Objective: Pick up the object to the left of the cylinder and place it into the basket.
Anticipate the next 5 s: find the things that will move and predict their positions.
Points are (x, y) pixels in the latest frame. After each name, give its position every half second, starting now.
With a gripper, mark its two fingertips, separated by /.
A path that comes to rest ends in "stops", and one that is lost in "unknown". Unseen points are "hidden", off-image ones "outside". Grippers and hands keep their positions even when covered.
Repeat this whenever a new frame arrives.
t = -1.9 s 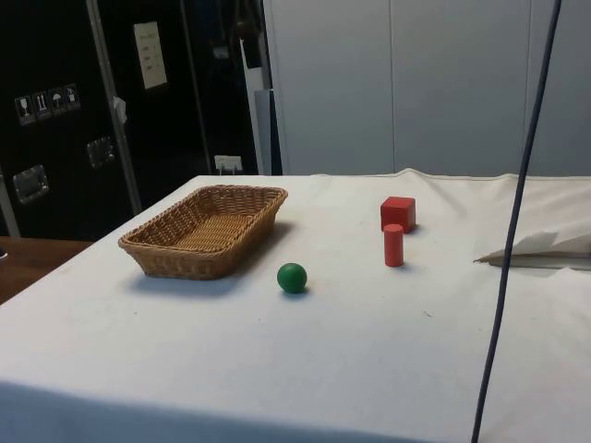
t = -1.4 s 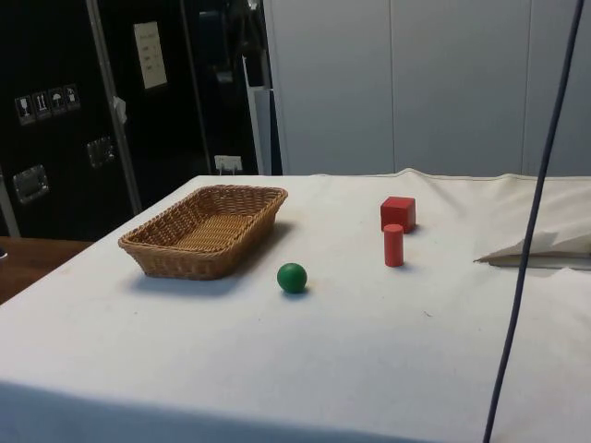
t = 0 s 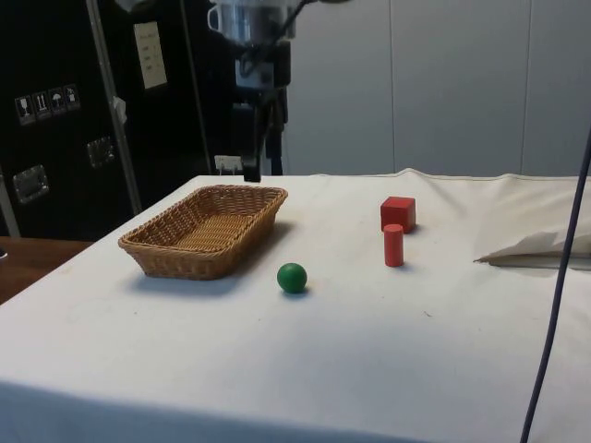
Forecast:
green ball: (292, 278) (292, 278) (292, 278) (292, 278) (292, 278) (292, 277) (292, 275) (292, 273) (290, 269) (279, 244) (260, 212)
robot gripper: (252, 179)/(273, 157) (259, 214)/(278, 188) (269, 250)/(286, 219) (276, 270)/(294, 238) (283, 288)/(302, 255) (285, 297)/(303, 265) (286, 293)/(301, 265) (288, 290)/(298, 266) (288, 285)/(295, 263) (276, 261)/(285, 239) (256, 228)/(266, 207)

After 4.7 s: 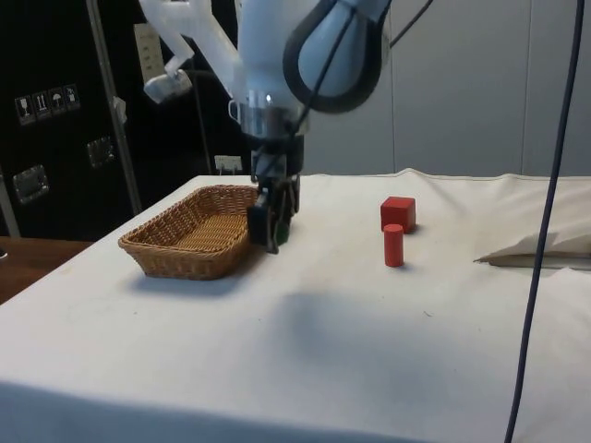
green ball: (274, 232) (251, 198) (228, 175) (207, 156) (200, 156) (201, 160) (205, 180) (204, 205) (202, 223) (194, 230) (185, 231)
robot gripper: (271, 249)/(280, 227) (246, 214)/(257, 194) (221, 189)/(234, 171) (199, 170)/(214, 153) (191, 169)/(208, 153) (192, 172)/(209, 156) (197, 193)/(213, 177) (196, 217)/(211, 201) (194, 236)/(212, 219) (186, 239)/(215, 220) (180, 221)/(210, 201)

